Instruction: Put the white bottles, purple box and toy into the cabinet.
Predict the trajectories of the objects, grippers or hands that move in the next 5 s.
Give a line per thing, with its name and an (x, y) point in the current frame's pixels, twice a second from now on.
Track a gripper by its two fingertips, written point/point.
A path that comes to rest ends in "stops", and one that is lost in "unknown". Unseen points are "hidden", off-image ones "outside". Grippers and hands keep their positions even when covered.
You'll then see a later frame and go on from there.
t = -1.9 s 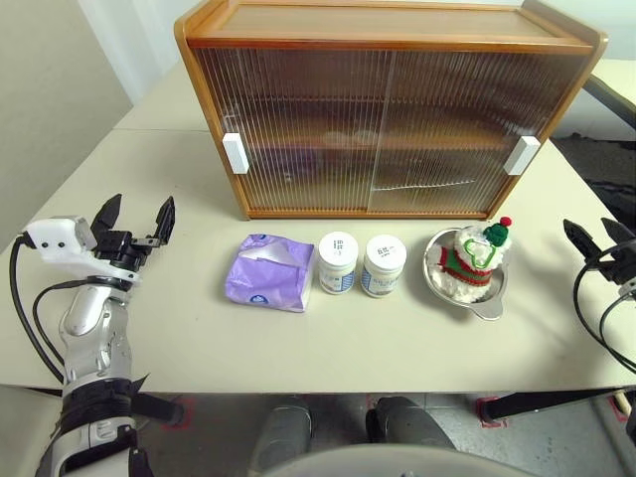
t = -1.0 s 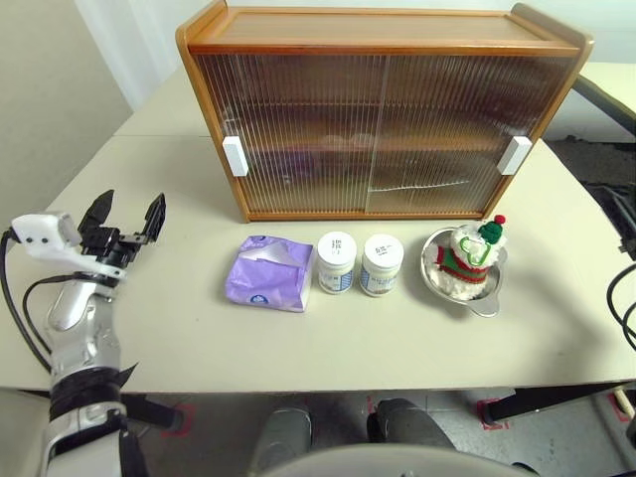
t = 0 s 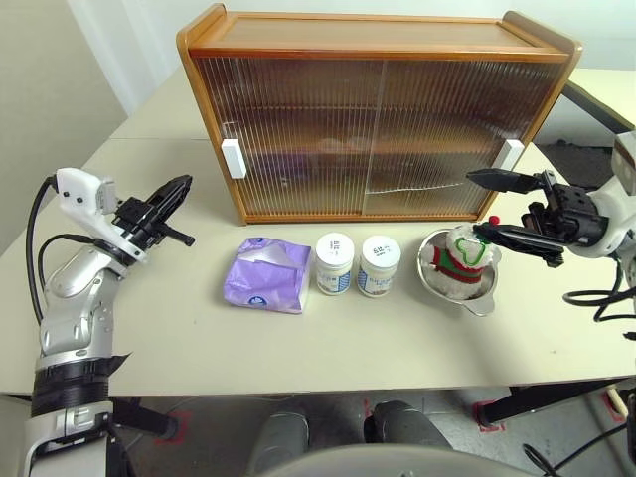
ribbed glass sliding door with white handle: (298, 133) (298, 133) (298, 133) (301, 132) (301, 134) (318, 134) (345, 134) (373, 134) (413, 134) (430, 134) (420, 133)
left gripper: (188, 175)/(192, 178) (207, 169)/(211, 172) (222, 162)/(226, 165) (227, 154)/(231, 157) (225, 157)/(229, 160) (244, 153)/(248, 156) (270, 157)/(273, 161) (296, 152)/(299, 156) (336, 158)/(339, 162) (354, 147)/(356, 151) (293, 156)/(309, 176)
right gripper: (473, 229)/(466, 175) (460, 231)/(465, 179) (448, 233)/(465, 182) (437, 245)/(454, 193) (437, 247)/(453, 194) (437, 249)/(452, 195) (437, 247)/(452, 196) (425, 236)/(444, 194) (409, 232)/(431, 197) (409, 240)/(429, 204) (408, 249)/(425, 211)

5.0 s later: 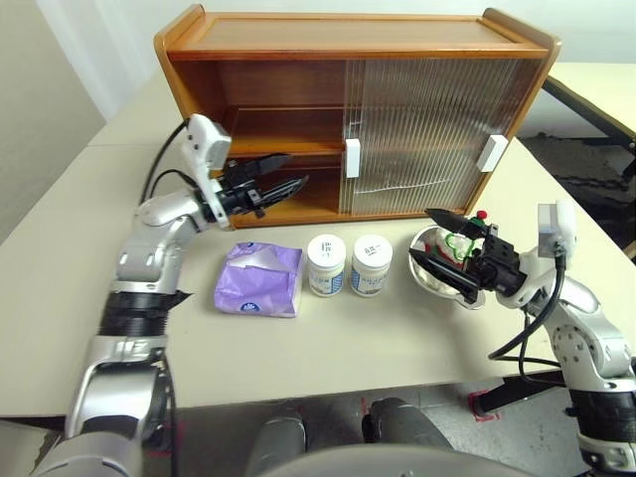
ribbed glass sliding door with white handle: (420, 133) (420, 132) (420, 132) (420, 132) (421, 133) (423, 134) (426, 134) (428, 135) (430, 136) (436, 137) (442, 138)
purple tissue pack: (259, 279) (259, 278) (259, 277) (259, 277) (253, 273) (242, 254) (241, 219) (258, 172) (295, 135) (291, 121) (287, 107)
white bottle with blue label: (326, 265) (325, 264) (325, 264) (325, 264) (326, 264) (328, 263) (330, 263) (331, 262) (333, 262) (337, 262) (341, 262)
left gripper: (293, 156)/(309, 176) (224, 220)/(250, 244) (229, 255)/(254, 273) (231, 260)/(242, 268) (226, 248)/(230, 252) (216, 226)/(220, 231) (213, 190)/(217, 196) (217, 140)/(221, 147) (255, 100)/(260, 107) (254, 88)/(260, 94) (253, 75)/(260, 80)
right gripper: (408, 249)/(425, 211) (408, 250)/(420, 208) (408, 252)/(420, 209) (405, 245)/(418, 203) (406, 241)/(418, 201) (407, 239)/(418, 198) (406, 237)/(417, 196) (407, 242)/(418, 200) stops

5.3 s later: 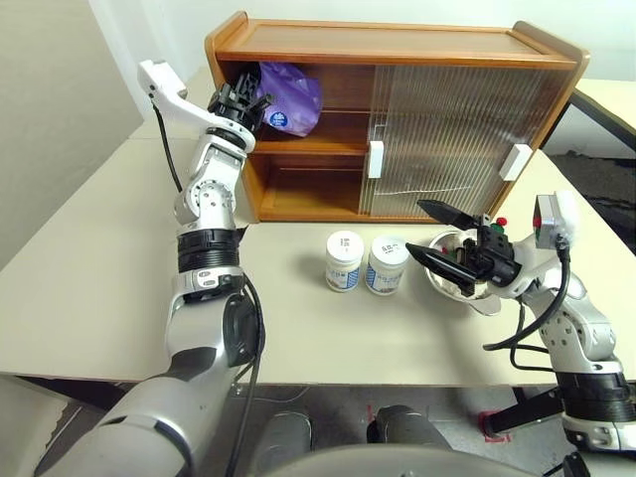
purple tissue pack: (285, 98) (278, 107) (273, 110) (275, 110) (274, 109) (277, 105) (283, 103) (279, 105) stops
left gripper: (252, 68)/(259, 72) (270, 94)/(283, 93) (286, 117)/(296, 115) (295, 135)/(301, 137) (287, 137)/(292, 140) (277, 124)/(282, 126) (282, 116)/(287, 118) (291, 122)/(296, 125) (288, 125)/(293, 127) (284, 119)/(289, 121) (285, 110)/(290, 112)

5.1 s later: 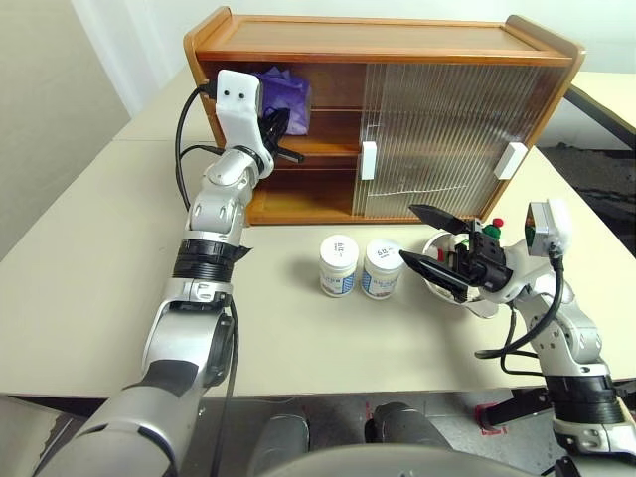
ribbed glass sliding door with white handle: (439, 137) (436, 137) (434, 137) (432, 136) (431, 136) (428, 136) (427, 135) (433, 137) stops
purple tissue pack: (274, 102) (272, 103) (270, 103) (267, 103) (265, 103) (261, 104) (260, 105) (268, 105) (273, 104) stops
white bottle with blue label: (339, 266) (336, 266) (335, 266) (333, 266) (334, 268) (331, 269) (311, 250) (300, 213) (293, 184) (297, 180) (300, 183)
left gripper: (285, 108)/(290, 110) (283, 135)/(303, 148) (281, 196)/(307, 224) (296, 246)/(315, 282) (315, 262)/(335, 299) (323, 265)/(345, 297) (304, 251)/(325, 275) (291, 217)/(317, 231) (283, 189)/(312, 197) (286, 184)/(314, 191) (288, 187)/(316, 194)
right gripper: (399, 251)/(408, 207) (402, 248)/(414, 204) (404, 239)/(421, 199) (404, 234)/(422, 195) (403, 232)/(422, 193) (403, 229)/(422, 191) (403, 227)/(422, 190) (402, 226)/(420, 187) (400, 224)/(418, 185) stops

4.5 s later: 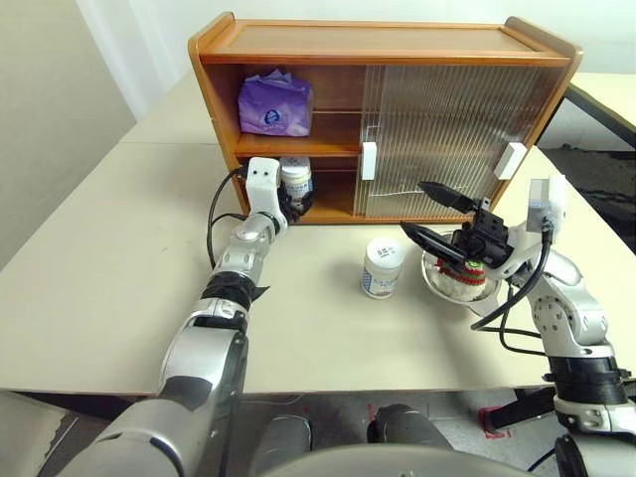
ribbed glass sliding door with white handle: (439, 138) (437, 137) (436, 138) (438, 138) (441, 138) (442, 138) (442, 138) (444, 138) (451, 139) (457, 140) (463, 141)
purple tissue pack: (276, 104) (274, 104) (273, 104) (275, 104) (279, 104) (279, 104) (279, 104) (283, 104) (291, 104) (295, 103) (298, 102)
white bottle with blue label: (297, 180) (300, 183) (301, 184) (301, 184) (303, 183) (303, 183) (303, 183) (306, 183) (312, 182) (315, 181) (318, 182)
left gripper: (286, 184)/(314, 191) (288, 187)/(316, 194) (284, 188)/(319, 198) (271, 190)/(309, 198) (271, 191)/(290, 195) (276, 188)/(282, 190) (274, 185)/(280, 187) (279, 188)/(285, 190) (288, 185)/(294, 187) stops

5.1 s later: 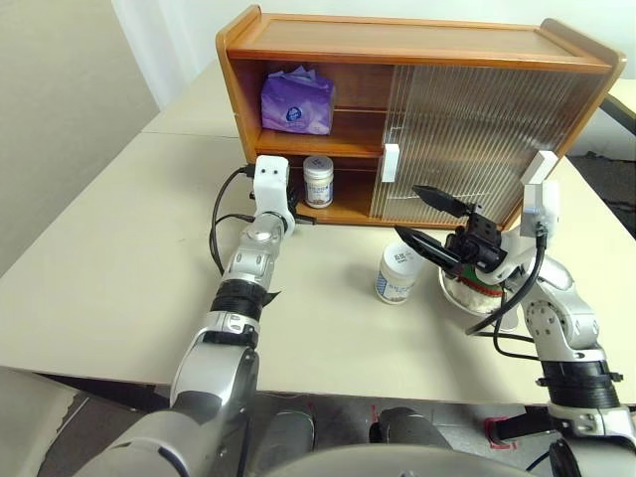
ribbed glass sliding door with white handle: (464, 141) (453, 140) (448, 139) (445, 139) (446, 139) (445, 139) (439, 138) stops
purple tissue pack: (298, 102) (288, 103) (282, 103) (279, 103) (280, 103) (279, 103) (273, 104) stops
white bottle with blue label: (318, 182) (322, 182) (331, 180) (332, 180) stops
left gripper: (292, 187)/(298, 189) (301, 181)/(307, 183) (313, 181)/(317, 183) (310, 182)/(315, 184) (306, 179)/(311, 181) (318, 177)/(323, 179) (309, 186)/(315, 189) (320, 207)/(339, 231) (344, 246)/(359, 281) (356, 261)/(370, 298) (368, 264)/(383, 299)
right gripper: (395, 227)/(411, 187) (395, 227)/(411, 187) (395, 227)/(411, 187) (395, 225)/(412, 186) (394, 225)/(412, 186) (394, 225)/(414, 187) (396, 226)/(415, 187) (404, 228)/(420, 188) stops

